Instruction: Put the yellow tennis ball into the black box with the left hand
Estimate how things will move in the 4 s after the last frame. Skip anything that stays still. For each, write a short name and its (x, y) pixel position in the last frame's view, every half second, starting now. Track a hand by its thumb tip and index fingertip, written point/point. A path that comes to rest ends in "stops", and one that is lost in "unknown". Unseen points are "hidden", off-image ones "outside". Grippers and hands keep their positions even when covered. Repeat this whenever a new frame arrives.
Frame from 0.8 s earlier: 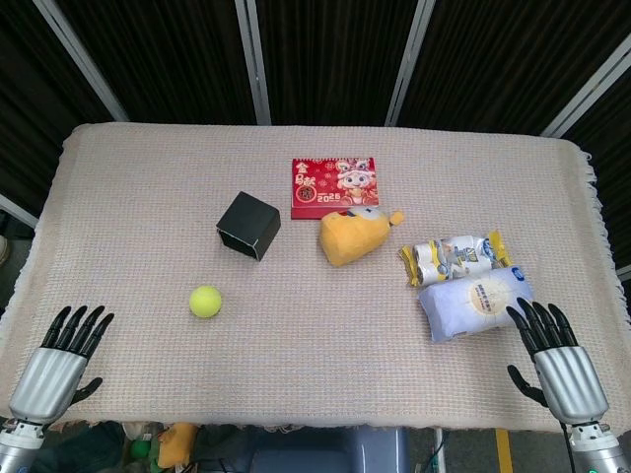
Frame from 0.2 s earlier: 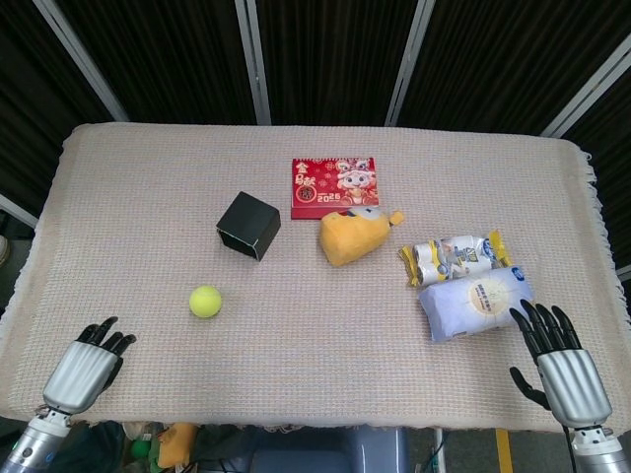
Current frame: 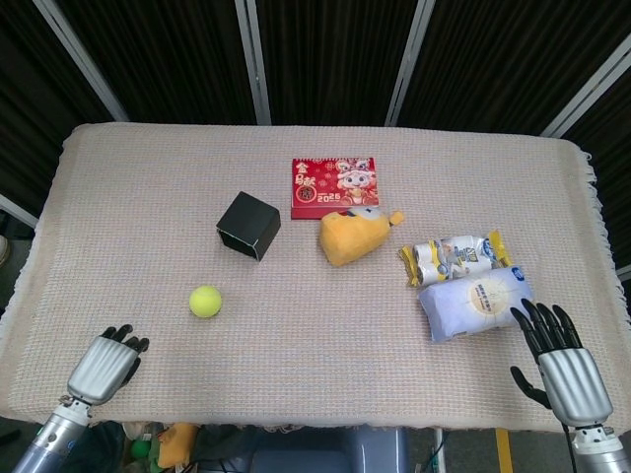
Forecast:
yellow tennis ball: (205, 302) (205, 301) (207, 295) (214, 283) (224, 267) (227, 256) (233, 245) hidden hidden
left robot hand: (139, 360)/(147, 343) (166, 352)/(175, 335) (185, 338)/(194, 321) (202, 324)/(212, 305) (211, 312)/(223, 291) (220, 302)/(233, 279) (234, 293)/(249, 265) (243, 290)/(256, 258) (229, 304)/(253, 257)
right robot hand: (513, 368)/(512, 308) (516, 367)/(516, 306) (518, 366)/(518, 306) (519, 366)/(521, 306) (521, 366)/(524, 306) (524, 364)/(528, 303) (530, 364)/(536, 302) (536, 366)/(543, 304) (539, 371)/(548, 308)

